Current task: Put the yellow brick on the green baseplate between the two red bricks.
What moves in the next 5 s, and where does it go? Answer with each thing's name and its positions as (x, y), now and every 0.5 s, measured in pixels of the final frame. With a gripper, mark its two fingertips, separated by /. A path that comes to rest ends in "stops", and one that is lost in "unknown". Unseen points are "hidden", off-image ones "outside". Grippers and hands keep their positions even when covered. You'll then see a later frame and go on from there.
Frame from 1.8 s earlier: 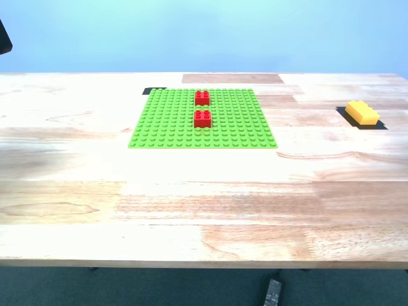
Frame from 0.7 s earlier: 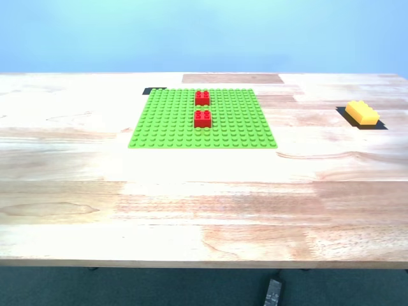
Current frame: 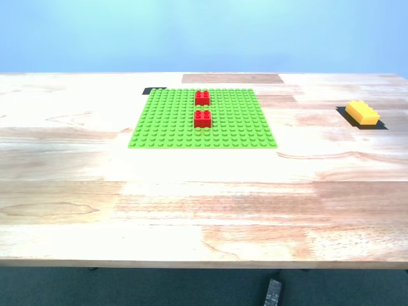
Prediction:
yellow brick: (362, 113) (362, 113) (362, 113) (361, 113) (361, 112) (342, 85) (283, 50) (217, 60) (208, 93) (205, 105) (203, 106)
right gripper: outside (388, 62)/(407, 64) (362, 99)/(385, 99) (354, 110)/(377, 107) (350, 115)/(370, 110) (333, 89)/(349, 83) (278, 55)/(288, 48) (215, 68)/(219, 58) (208, 101)/(209, 90) (204, 112)/(206, 101) (203, 112)/(204, 102)

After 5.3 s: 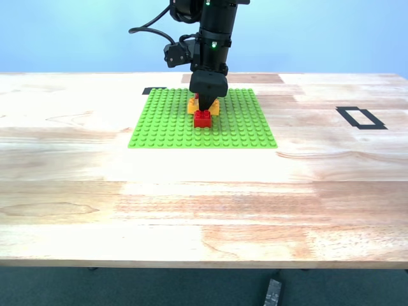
right gripper: (203, 112)/(204, 102) (200, 112)/(202, 101) (200, 93)/(201, 83) (201, 97)/(202, 89) (201, 101)/(202, 96) (201, 105)/(202, 102) (218, 48)/(219, 45) outside outside outside outside

